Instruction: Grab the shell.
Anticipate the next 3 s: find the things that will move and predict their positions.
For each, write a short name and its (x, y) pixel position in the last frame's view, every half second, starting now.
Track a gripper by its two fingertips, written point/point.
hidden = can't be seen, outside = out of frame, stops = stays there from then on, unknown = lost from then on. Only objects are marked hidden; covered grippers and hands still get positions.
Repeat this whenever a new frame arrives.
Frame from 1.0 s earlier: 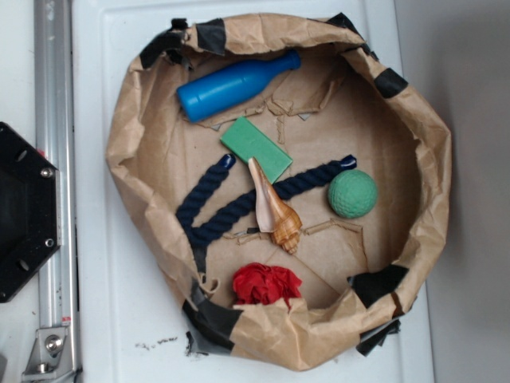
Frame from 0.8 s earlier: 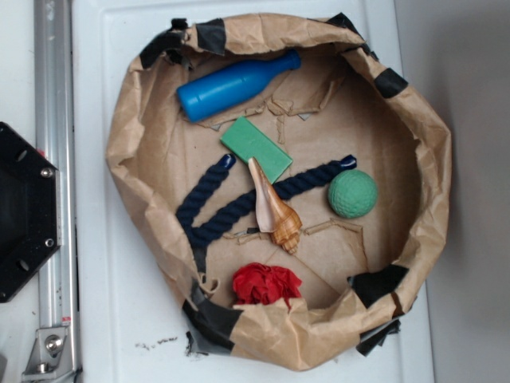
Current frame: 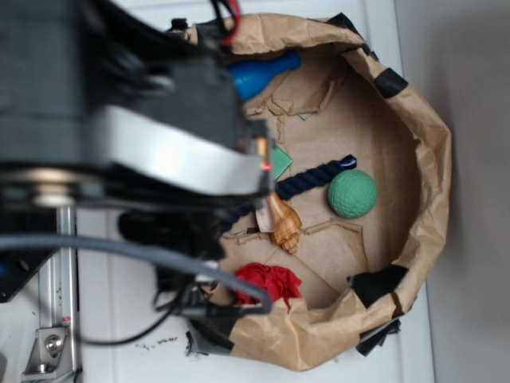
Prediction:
red crumpled paper: (266, 286) (266, 286) (277, 287) (289, 297) (295, 291) (307, 283) (299, 273)
robot gripper: (217, 140)/(206, 231) (253, 144)/(245, 225) (284, 174)/(265, 246) (293, 194)/(266, 250) (293, 201)/(268, 238) (300, 196)/(282, 229) (320, 169)/(304, 209)

